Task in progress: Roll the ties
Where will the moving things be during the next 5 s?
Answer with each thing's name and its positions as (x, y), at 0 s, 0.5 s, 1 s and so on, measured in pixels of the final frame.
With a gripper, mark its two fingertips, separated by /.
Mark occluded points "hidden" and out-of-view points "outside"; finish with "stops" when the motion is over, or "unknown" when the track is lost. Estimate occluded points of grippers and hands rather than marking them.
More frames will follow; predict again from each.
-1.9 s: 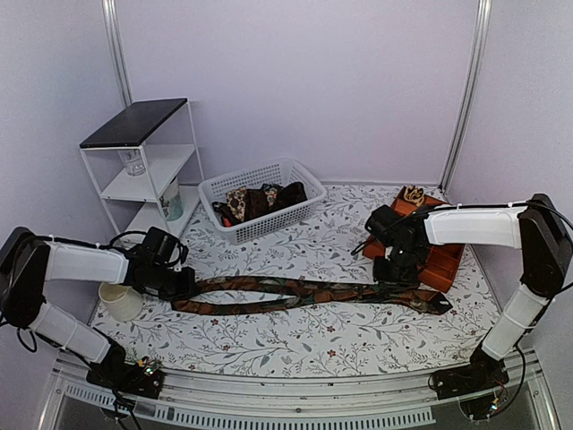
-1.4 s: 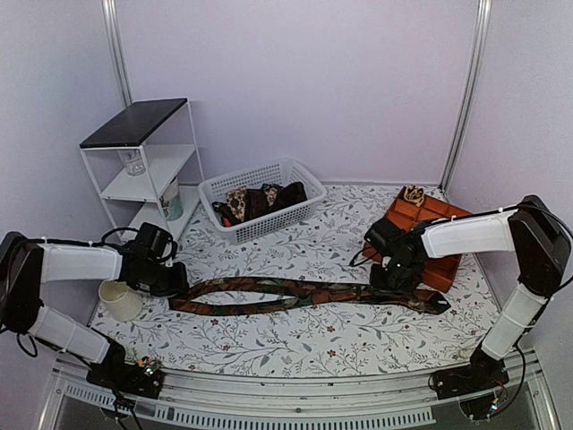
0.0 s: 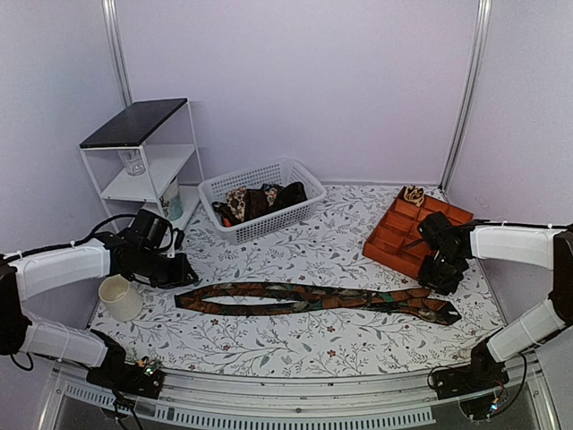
dark patterned tie: (318, 298) (318, 298) (318, 298) (320, 298) (322, 298) (323, 298) (325, 298) (330, 296) stops
robot's left gripper: (192, 281)/(198, 280) (192, 281)/(198, 280) (194, 278)/(201, 277) (219, 273)/(225, 274) (221, 281)/(224, 292) (202, 291)/(204, 302) (203, 302)/(203, 302) (202, 285)/(202, 285) (198, 281)/(198, 281) (197, 272)/(197, 272) (194, 267)/(195, 269)
robot's right gripper: (425, 284)/(436, 289) (422, 285)/(432, 290) (430, 277)/(431, 277) (444, 284)/(444, 284) (451, 279)/(451, 279) (451, 285)/(452, 285) (453, 285)/(453, 285) (456, 287)/(456, 288) (458, 293)/(459, 294) (453, 293)/(453, 293) (451, 301)/(451, 302)

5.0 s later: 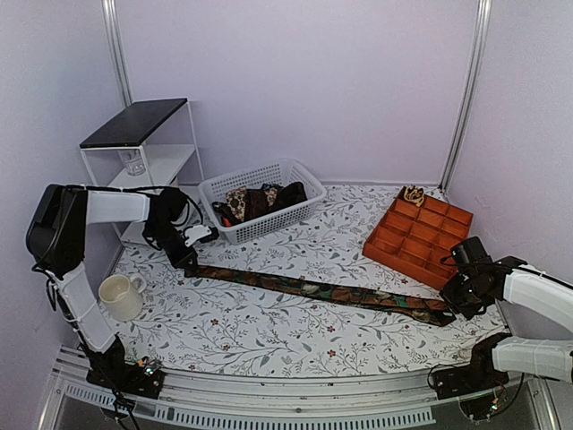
robot's left gripper: (194, 268)/(195, 268) (193, 264)/(196, 269) (193, 263)/(196, 268) (194, 246)/(199, 252) (207, 245)/(213, 248) (213, 253)/(217, 254) (216, 260)/(219, 261) (217, 261)/(221, 261) (216, 260)/(220, 261) (211, 245)/(216, 246) (205, 247)/(211, 248)
robot's right gripper: (451, 302)/(451, 302) (455, 305)/(455, 305) (455, 303)/(462, 313) (451, 297)/(457, 306) (447, 308)/(452, 314) (452, 308)/(452, 309) (454, 310)/(454, 310) (458, 291)/(461, 297) (451, 316)/(451, 316) (449, 314)/(449, 314) (436, 284)/(436, 285)

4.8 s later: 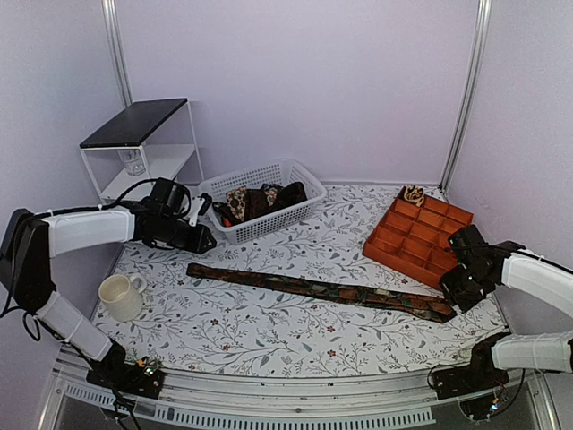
robot's left gripper: (209, 244)/(216, 245) (202, 250)/(207, 251) (188, 244)/(193, 244) (196, 271)/(197, 271) (197, 273)/(197, 273) (191, 260)/(195, 260) (191, 270)/(198, 269) (192, 268)/(198, 267) (189, 270)/(189, 270) (173, 282)/(177, 281) (179, 270)/(184, 268)
robot's right gripper: (448, 298)/(449, 298) (405, 285)/(405, 285) (370, 295)/(370, 295) (371, 297)/(371, 297) (375, 295)/(375, 295) (378, 295)/(378, 295) (377, 292)/(378, 293) (377, 293)/(378, 293) (379, 287)/(380, 287) (360, 282)/(369, 283) (287, 268)/(300, 262)

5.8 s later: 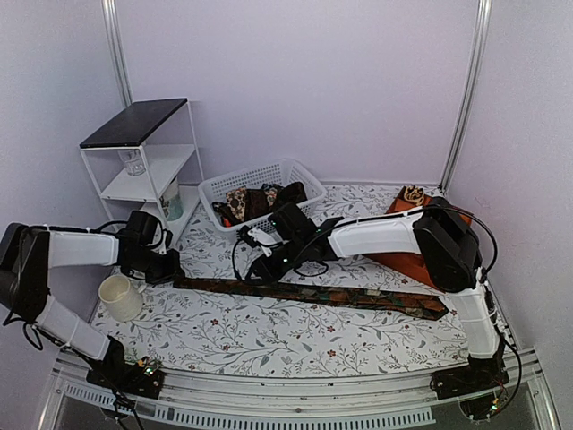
robot's left gripper: (184, 275)/(184, 275) (183, 278)/(183, 278) (179, 278)/(180, 278) (173, 266)/(177, 265) (179, 280)/(182, 279) (180, 279)/(180, 279) (174, 271)/(178, 270) (175, 272)/(179, 270) (177, 279)/(182, 277) stops
robot's right gripper: (247, 280)/(254, 274) (249, 291)/(255, 285) (254, 286)/(255, 285) (253, 285)/(254, 285) (254, 282)/(254, 281) (255, 279)/(256, 277) (257, 282)/(263, 277) (257, 273)/(257, 273) (230, 266)/(231, 266) (228, 280)/(228, 280) (229, 279)/(229, 279)

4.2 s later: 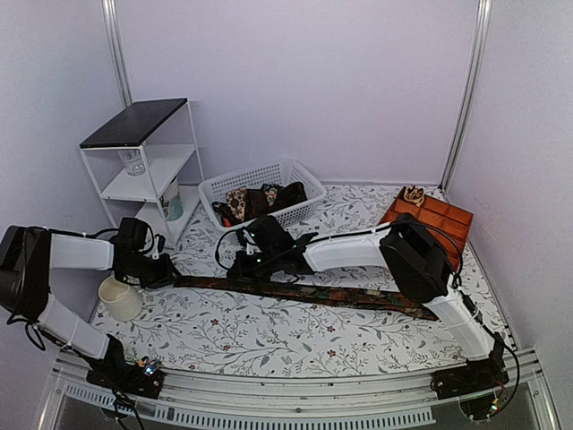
robot's left gripper: (175, 280)/(181, 277) (171, 280)/(178, 277) (176, 282)/(180, 281) (178, 276)/(178, 276) (174, 278)/(174, 278) (173, 278)/(173, 278) (174, 279)/(174, 279) (181, 273)/(182, 272) (177, 262)/(181, 260) (169, 276)/(169, 276) (187, 271)/(187, 271)
robot's right gripper: (228, 275)/(229, 275) (228, 280)/(229, 280) (229, 279)/(229, 279) (228, 280)/(228, 280) (226, 282)/(226, 282) (214, 280)/(214, 280) (208, 279)/(208, 279) (213, 286)/(213, 286) stops

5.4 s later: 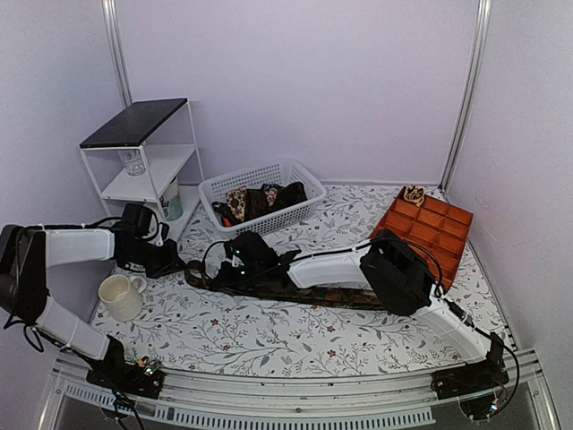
dark patterned tie: (323, 296) (321, 296) (320, 296) (320, 296) (323, 296) (326, 296) (326, 296) (326, 296) (342, 300) (358, 302) (365, 300)
robot's left gripper: (185, 266)/(185, 266) (182, 251)/(182, 251) (184, 272)/(184, 272) (177, 271)/(177, 271) (169, 251)/(172, 250) (175, 241)/(184, 238) (172, 237)/(197, 230) (170, 234)/(196, 227) (172, 234)/(198, 227) (186, 248)/(206, 243) (207, 266)/(214, 264)
robot's right gripper: (214, 285)/(214, 285) (213, 285)/(214, 285) (214, 284)/(214, 284) (215, 284)/(215, 284) (223, 283)/(225, 283) (287, 273)/(292, 274) (366, 298)/(366, 298) (375, 301)/(375, 301) (398, 313)/(398, 313) (411, 310)/(411, 310) (410, 285)/(410, 285)

